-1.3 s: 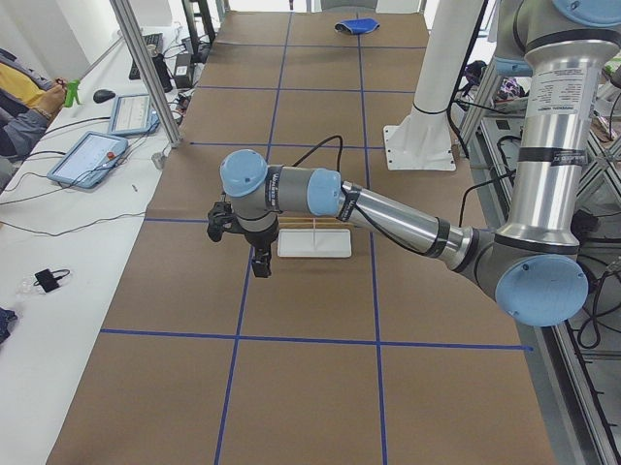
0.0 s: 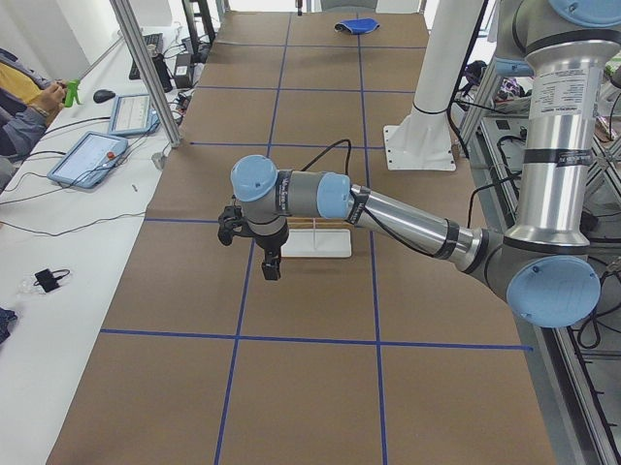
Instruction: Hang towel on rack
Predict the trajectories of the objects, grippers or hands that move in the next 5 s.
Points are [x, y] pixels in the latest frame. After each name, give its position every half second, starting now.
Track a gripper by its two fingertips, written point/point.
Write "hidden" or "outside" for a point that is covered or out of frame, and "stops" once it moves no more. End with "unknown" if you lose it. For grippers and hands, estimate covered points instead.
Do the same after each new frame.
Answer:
blue towel: [357, 26] [357, 26] [357, 26] [357, 26] [357, 26] [357, 26] [357, 26] [357, 26] [357, 26] [342, 29] [325, 32]
robot's left gripper: [277, 276]/[282, 244] [276, 276]/[282, 244] [276, 267]/[281, 235] [276, 256]/[281, 224] [278, 256]/[283, 224] [280, 254]/[285, 223] [282, 254]/[287, 223] [286, 252]/[291, 220] [288, 252]/[293, 221] [289, 251]/[293, 220] [288, 244]/[294, 212]
robot's right gripper: [301, 17]/[298, 10] [311, 25]/[308, 18] [321, 31]/[319, 25] [330, 30]/[329, 23] [336, 32]/[335, 26] [337, 32]/[335, 26] [332, 28]/[330, 22] [340, 27]/[339, 20] [343, 27]/[341, 21] [342, 27]/[341, 24] [328, 28]/[328, 28]

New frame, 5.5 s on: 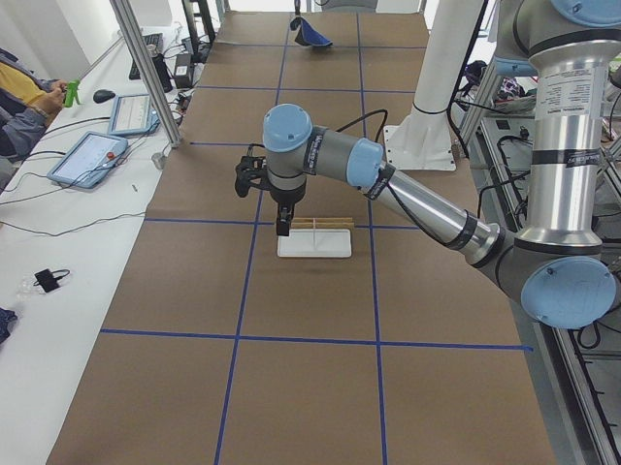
blue towel: [310, 35] [276, 47] [266, 53] [261, 59] [256, 65] [250, 72] [243, 79] [238, 83] [238, 81] stops
robot's left gripper: [284, 231]/[290, 200] [266, 176]/[265, 146] [262, 141]/[257, 114] [271, 133]/[262, 109] [278, 119]/[265, 96] [279, 114]/[262, 93] [274, 112]/[256, 93] [270, 113]/[251, 95] [259, 117]/[241, 101] stops
robot's right gripper: [299, 24]/[299, 24] [271, 34]/[271, 34] [260, 46]/[260, 46] [254, 44]/[255, 44] [252, 46]/[252, 46] [243, 53]/[243, 53] [239, 53]/[240, 54] stops

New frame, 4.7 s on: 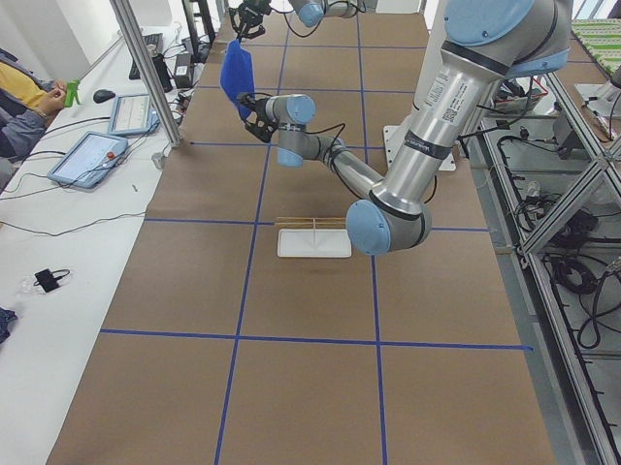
blue towel: [237, 78] [241, 78] [246, 78] [255, 92] [271, 128] [287, 165] [298, 189] [305, 203] [308, 215] [306, 222] [306, 223]
robot's left gripper: [256, 118]/[239, 103] [256, 115]/[239, 103] [246, 109]/[243, 107] [245, 107]/[245, 106] [249, 115]/[249, 114] [265, 135]/[265, 135] [288, 177]/[287, 176] [294, 207]/[294, 206] [298, 224]/[298, 224] [299, 237]/[299, 237] [299, 242]/[299, 242]
robot's right gripper: [236, 48]/[236, 49] [240, 51]/[241, 51] [242, 53]/[242, 53] [241, 49]/[254, 57] [245, 41]/[267, 54] [251, 44]/[270, 55] [253, 47]/[272, 57] stops

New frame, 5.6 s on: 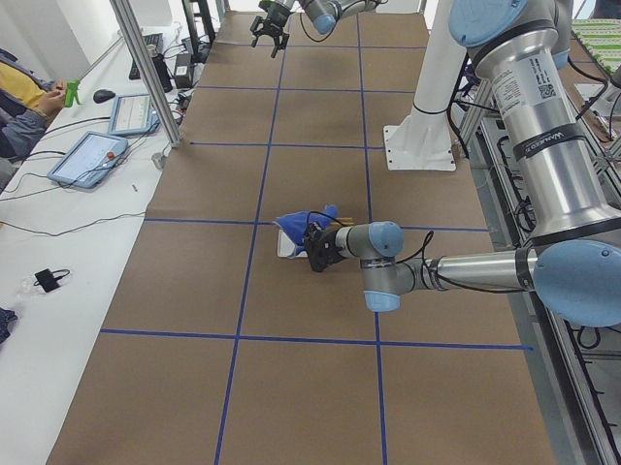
robot's left gripper: [300, 247]/[299, 245] [304, 266]/[297, 242] [302, 270]/[294, 242] [283, 290]/[284, 259] [262, 314]/[269, 281] [264, 332]/[274, 297] [279, 346]/[288, 311] [288, 339]/[293, 303] [293, 338]/[298, 302] [295, 337]/[299, 301] [288, 333]/[293, 298]
robot's right gripper: [254, 49]/[272, 59] [254, 51]/[272, 61] [252, 49]/[270, 58] [257, 38]/[270, 42] [272, 25]/[281, 24] [295, 20]/[297, 15] [308, 19]/[304, 11] [306, 19]/[301, 11] [301, 18]/[296, 10] stops

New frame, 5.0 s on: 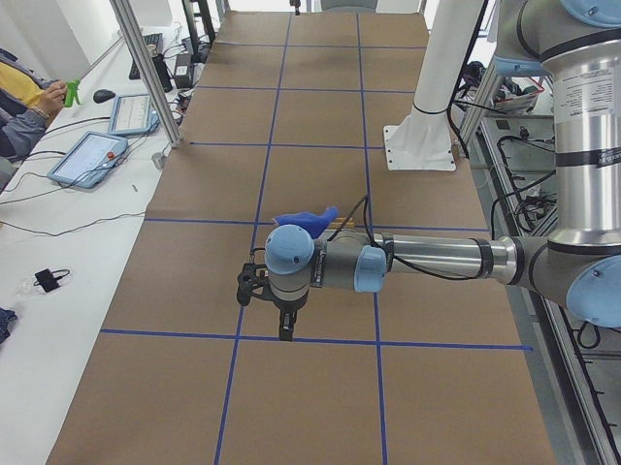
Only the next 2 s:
robot's left gripper: [288, 332]/[293, 297] [285, 328]/[291, 294] [283, 325]/[290, 291] [278, 321]/[286, 287] [277, 320]/[286, 286]

